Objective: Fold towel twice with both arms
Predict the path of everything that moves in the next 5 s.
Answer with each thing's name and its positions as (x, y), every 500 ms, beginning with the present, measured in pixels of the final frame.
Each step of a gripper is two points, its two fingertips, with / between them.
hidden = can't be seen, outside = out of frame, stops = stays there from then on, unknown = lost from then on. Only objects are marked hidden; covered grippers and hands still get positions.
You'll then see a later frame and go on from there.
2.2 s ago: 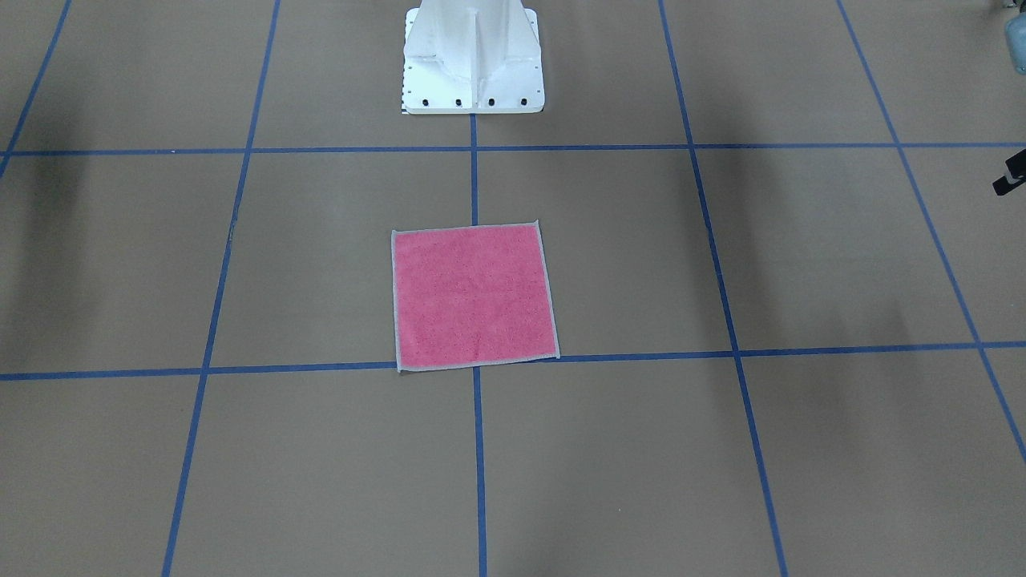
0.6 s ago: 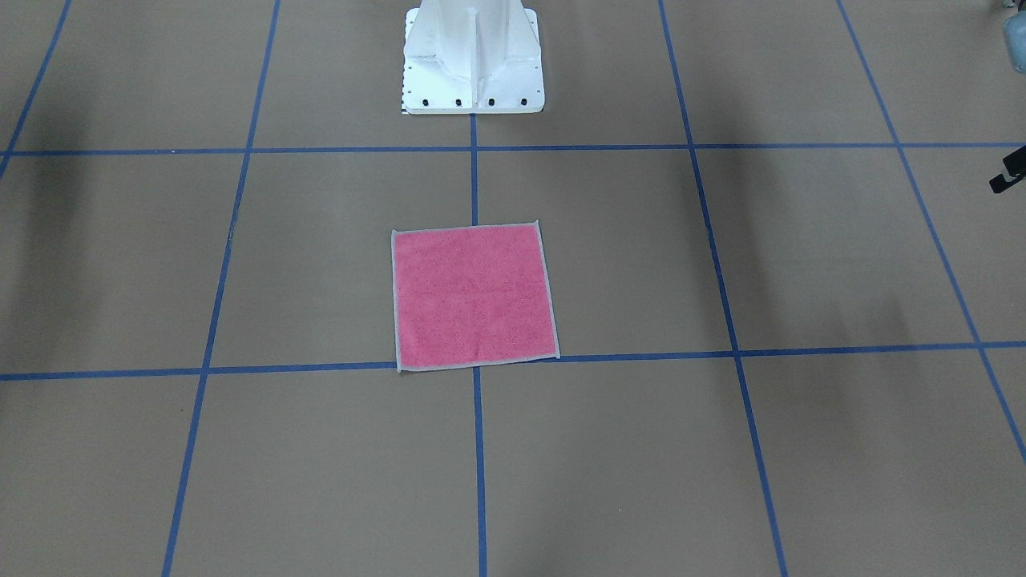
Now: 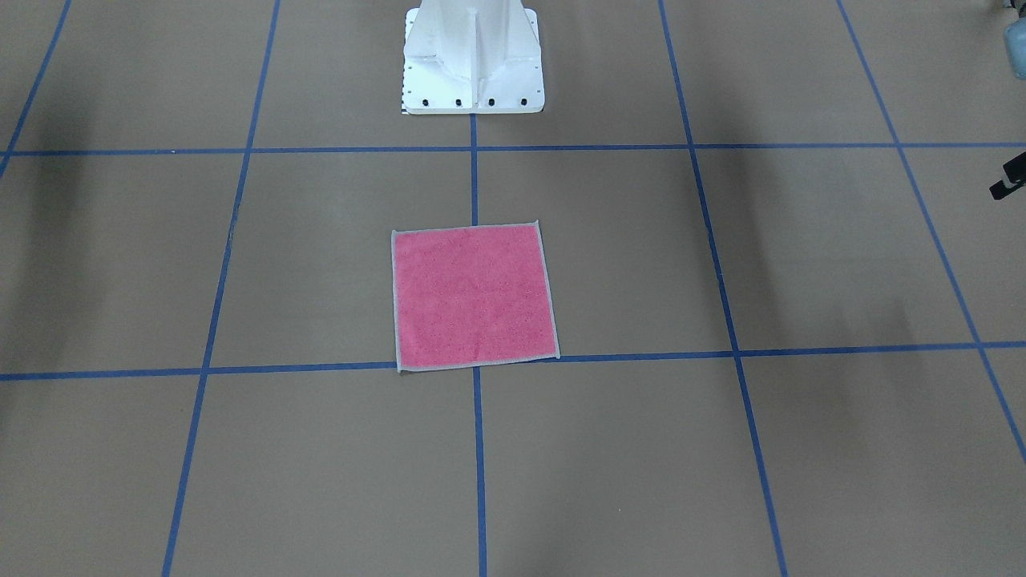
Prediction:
robot's right gripper: outside (15, 223)/outside (189, 233)/(142, 233) (351, 222)/(307, 217) (426, 207)/(386, 196) (440, 208)/(401, 194) (432, 220)/(394, 204) (430, 226)/(395, 211) (418, 234)/(387, 219) (412, 238)/(384, 224) (409, 239)/(388, 227)

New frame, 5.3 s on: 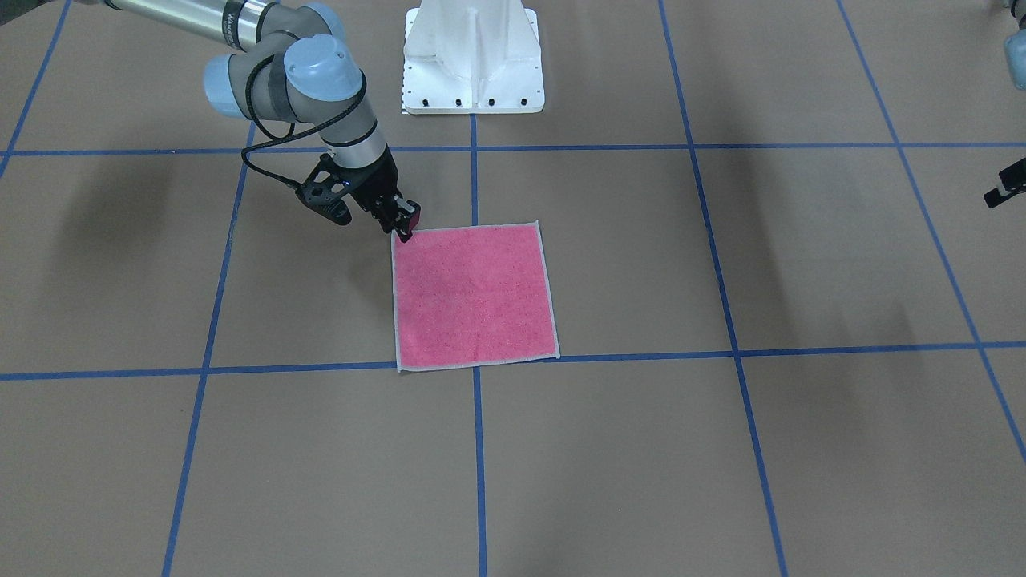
pink and grey towel: (475, 297) (475, 297) (472, 294) (466, 287) (460, 280) stops
robot's left gripper: outside/(988, 204) outside/(988, 205) (988, 228)/(946, 234) (841, 236)/(805, 251) (682, 221)/(645, 239) (596, 200)/(557, 216) (555, 203)/(513, 219) (538, 207)/(500, 221) (535, 208)/(502, 220) (528, 211)/(507, 219) (518, 215)/(518, 215)
robot's right gripper: (408, 239)/(390, 229) (399, 235)/(399, 235) (398, 232)/(397, 232) (393, 216)/(393, 216) (387, 210)/(387, 210) stops

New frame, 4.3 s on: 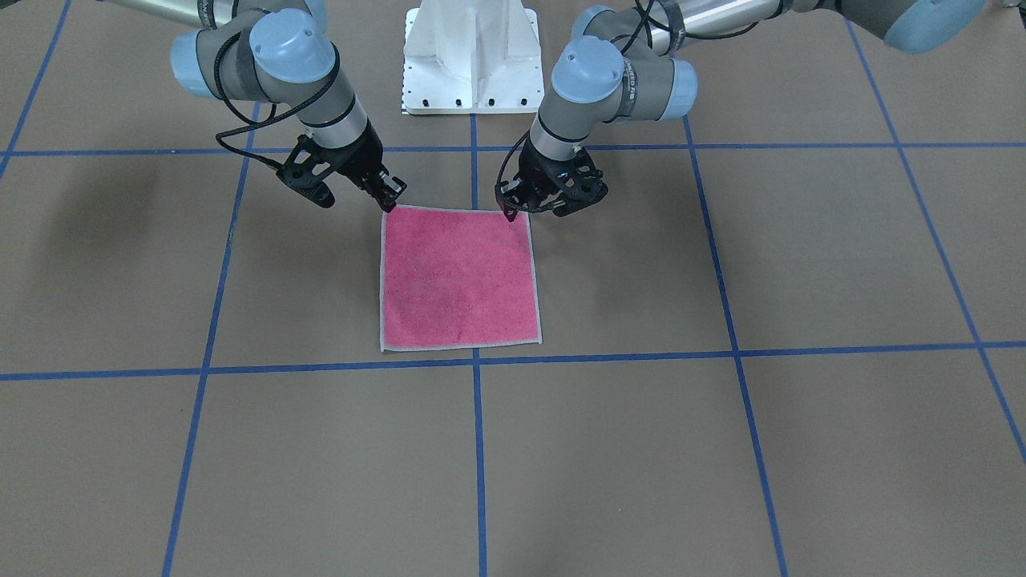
pink and grey towel: (459, 277) (458, 277) (457, 276) (457, 273) (458, 262) (457, 255) (455, 256) (455, 276) (456, 281) (457, 285) (458, 290)
robot's left gripper: (530, 210)/(506, 219) (521, 214)/(514, 217) (517, 213)/(516, 213) (513, 201)/(512, 201) (513, 192)/(513, 192) (520, 186)/(520, 186) (521, 195)/(520, 196) (522, 246)/(522, 246) (531, 271)/(530, 272) (533, 286)/(533, 286) (532, 302)/(532, 302)
robot's right gripper: (390, 208)/(390, 207) (391, 207)/(391, 207) (391, 208)/(390, 207) (388, 206)/(387, 206) (392, 191)/(392, 191) (392, 179)/(392, 179) (381, 202)/(381, 201) (378, 244)/(378, 244) (378, 271)/(378, 271) (378, 278)/(378, 277) (380, 281)/(380, 280)

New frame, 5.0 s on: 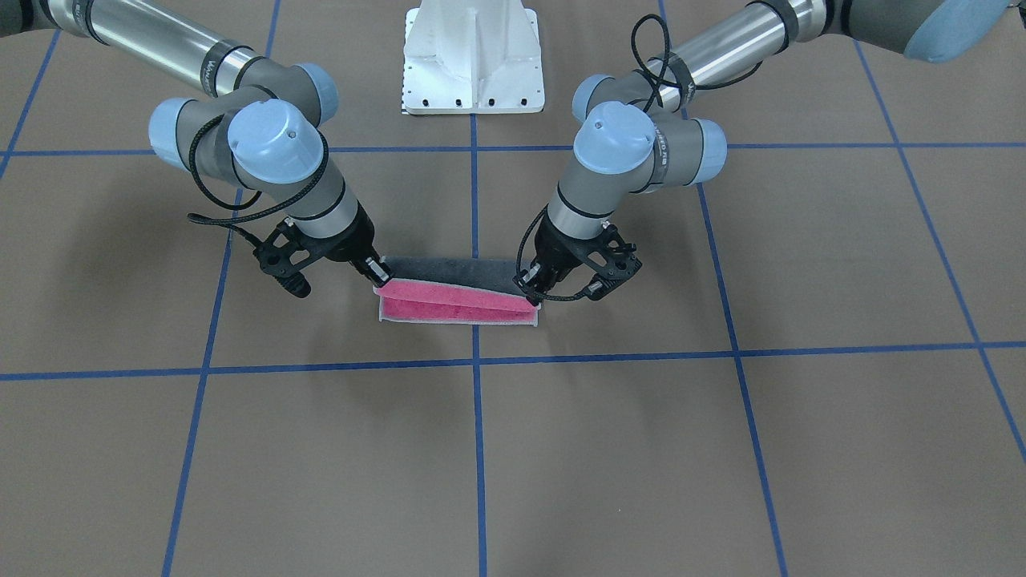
pink and grey towel: (459, 290) (459, 292) (459, 294) (459, 295) (459, 295) (459, 295) (459, 295) (457, 282) (455, 261) (455, 240) (468, 216)
robot's left gripper: (532, 302)/(532, 302) (533, 304)/(532, 305) (535, 303)/(529, 306) (548, 294)/(517, 312) (552, 297)/(520, 316) (557, 300)/(526, 320) (558, 300)/(527, 320) (558, 300)/(526, 320) (555, 297)/(523, 316) (551, 286)/(518, 305) (551, 284)/(519, 303)
robot's right gripper: (380, 281)/(380, 281) (382, 286)/(382, 286) (385, 291)/(379, 286) (397, 301)/(366, 270) (404, 296)/(375, 258) (413, 285)/(393, 248) (405, 283)/(387, 248) (397, 266)/(397, 265) (402, 240)/(401, 239) (425, 185)/(425, 184) (451, 154)/(450, 153)

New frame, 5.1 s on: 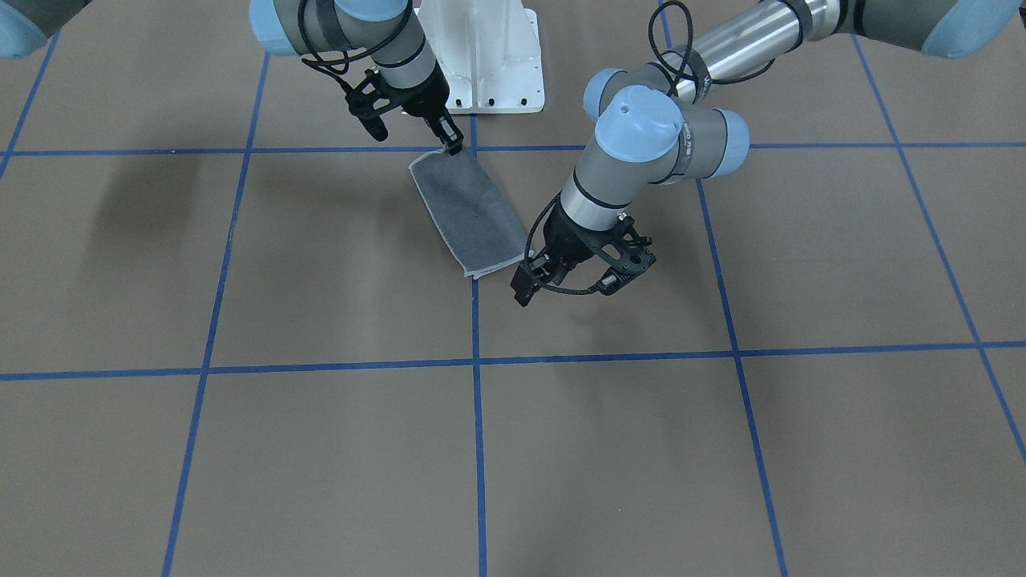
pink and grey towel: (471, 208) (471, 208) (471, 208) (471, 208) (471, 209) (470, 210) (472, 224) (478, 254) (479, 271) stops
robot's left gripper: (552, 283)/(520, 302) (546, 260)/(516, 276) (535, 242)/(511, 253) (535, 240)/(512, 250) (530, 241)/(513, 249) (524, 244)/(518, 247) (513, 252)/(512, 253) (501, 299)/(501, 299) (514, 327)/(484, 334) (543, 284)/(498, 300) (543, 213)/(506, 226)
robot's right gripper: (456, 151)/(453, 148) (452, 180)/(432, 152) (437, 202)/(414, 167) (436, 204)/(412, 169) (436, 205)/(412, 169) (420, 217)/(395, 181) (395, 234)/(370, 197) (383, 243)/(357, 206) (381, 244)/(355, 207) (371, 252)/(345, 214) (344, 269)/(315, 233)

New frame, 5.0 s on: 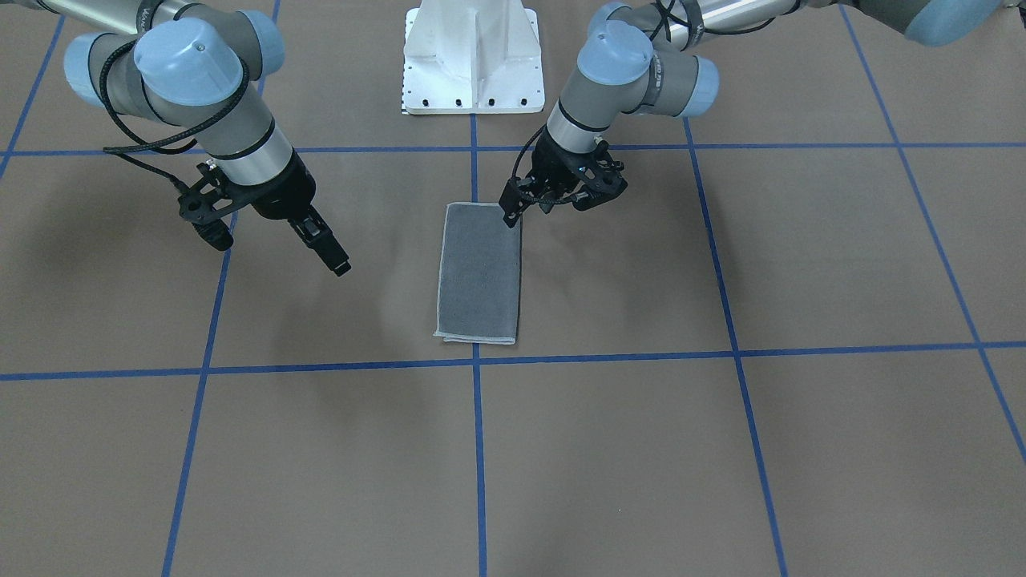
pink and grey towel: (479, 272) (479, 272) (479, 272) (479, 276) (478, 283) (478, 298) (478, 315) (480, 327) (485, 335) (489, 341) (491, 342)
robot's left gripper: (543, 212)/(506, 226) (525, 201)/(497, 210) (520, 206)/(498, 213) (506, 213)/(505, 213) (489, 220)/(488, 220) (476, 293)/(475, 293) (462, 325)/(461, 326) (478, 348)/(477, 348) (489, 356)/(489, 356) (512, 365)/(511, 366) (549, 356)/(519, 382)
robot's right gripper: (344, 270)/(315, 233) (331, 275)/(302, 238) (328, 274)/(300, 237) stops

